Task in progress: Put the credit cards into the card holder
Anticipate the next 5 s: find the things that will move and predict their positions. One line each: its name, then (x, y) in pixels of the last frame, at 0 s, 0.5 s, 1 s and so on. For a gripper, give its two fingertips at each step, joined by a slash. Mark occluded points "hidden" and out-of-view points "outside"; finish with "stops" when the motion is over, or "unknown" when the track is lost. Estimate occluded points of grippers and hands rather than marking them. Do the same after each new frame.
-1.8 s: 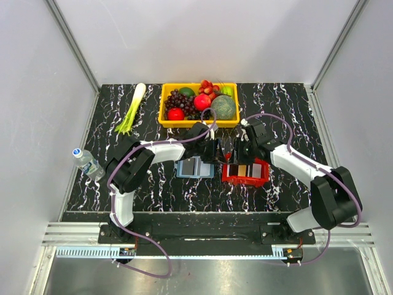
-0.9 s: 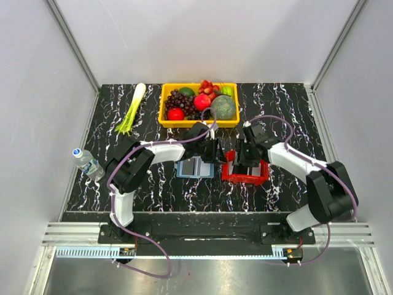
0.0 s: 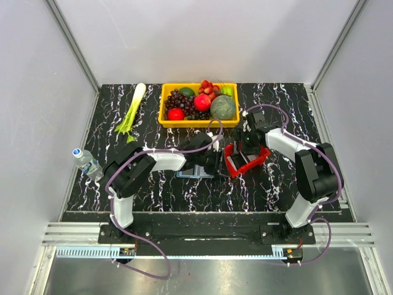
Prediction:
robot's left gripper: (225, 175)/(230, 175) (223, 168)/(228, 168) (223, 165)/(228, 164) stops
robot's right gripper: (233, 153)/(246, 154) (234, 155)/(246, 154) (231, 159)/(239, 159) (233, 158)/(244, 158) (232, 164)/(243, 164) (232, 163)/(242, 163) (233, 162)/(238, 163) (231, 163)/(234, 163) stops

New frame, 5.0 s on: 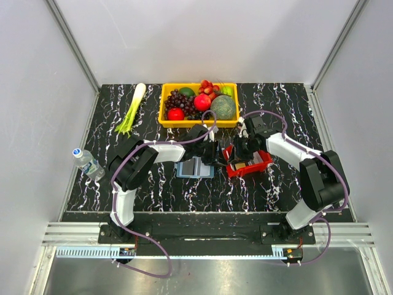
robot's right gripper: (229, 162)/(231, 162) (229, 162)/(231, 162) (230, 162)/(230, 162) (229, 161)/(230, 162) (231, 157)/(237, 159) (232, 161)/(240, 163) (233, 161)/(236, 162) (232, 160)/(241, 162) (230, 160)/(234, 161) (237, 155)/(246, 157) (235, 159)/(240, 160)

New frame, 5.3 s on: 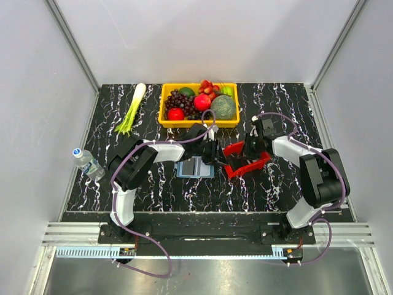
robot's right gripper: (238, 158)/(238, 158) (234, 156)/(234, 156) (230, 160)/(231, 161) (229, 160)/(231, 161) (227, 160)/(230, 161) (228, 159)/(229, 159) stops

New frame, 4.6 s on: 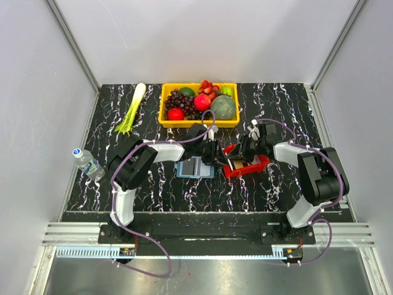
gold credit card: (239, 163) (239, 162) (239, 162) (240, 160) (240, 160) (240, 161) (243, 157) (248, 147) (220, 154) (210, 160) (208, 162)
robot's left gripper: (223, 165)/(228, 164) (223, 165)/(228, 164) (224, 165)/(229, 164) (224, 165)/(229, 164) (224, 165)/(229, 164) (224, 165)/(229, 164) (224, 165)/(229, 164) (221, 157)/(228, 157) (184, 156)/(194, 153) (183, 164)/(192, 161) (181, 166)/(191, 163)
robot's right gripper: (226, 157)/(228, 159) (227, 157)/(228, 157) (232, 157)/(232, 157) (237, 156)/(237, 156) (239, 158)/(239, 158) (236, 160)/(236, 160) (235, 162)/(235, 162) (249, 144)/(249, 144) (222, 151)/(222, 151) (209, 158)/(209, 158) (209, 160)/(209, 160)

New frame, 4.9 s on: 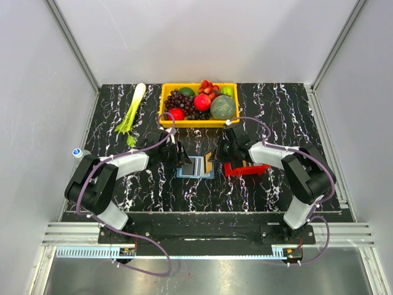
gold credit card: (208, 162) (208, 163) (208, 163) (208, 163) (208, 163) (207, 163) (211, 159) (215, 155) (216, 159) stops
robot's left gripper: (181, 166)/(191, 163) (185, 165)/(194, 163) (192, 163)/(200, 160) (183, 162)/(193, 160) (182, 165)/(192, 163) (185, 165)/(195, 163) (191, 163)/(199, 161) (192, 161)/(200, 159) (190, 162)/(199, 161) (190, 163)/(199, 162) (196, 162)/(205, 161)
robot's right gripper: (209, 160)/(209, 160) (209, 161)/(209, 161) (209, 161)/(209, 161) (209, 161)/(209, 161) (209, 161)/(209, 161) (209, 161)/(209, 161) (213, 154)/(213, 154) (217, 153)/(217, 153) (218, 158)/(218, 158) stops

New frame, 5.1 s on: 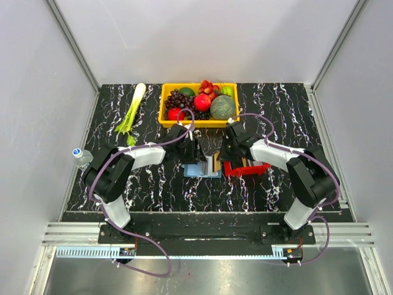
gold credit card: (216, 162) (221, 159) (225, 153) (227, 150) (219, 156) (211, 161) (207, 165) (206, 165) (204, 165) stops
robot's left gripper: (198, 162)/(206, 161) (203, 162)/(210, 161) (211, 160)/(218, 159) (211, 165)/(218, 163) (203, 161)/(211, 160) (194, 165)/(202, 164) (186, 166)/(194, 164) (182, 167)/(191, 166) (184, 167)/(189, 166) (187, 167)/(189, 166) (188, 167)/(189, 166)
robot's right gripper: (219, 159)/(219, 159) (223, 156)/(223, 156) (227, 150)/(227, 150) (228, 148)/(228, 148) (219, 157)/(219, 157) (212, 163)/(212, 163) (209, 162)/(209, 162) (208, 162)/(208, 162) (206, 163)/(206, 163) stops

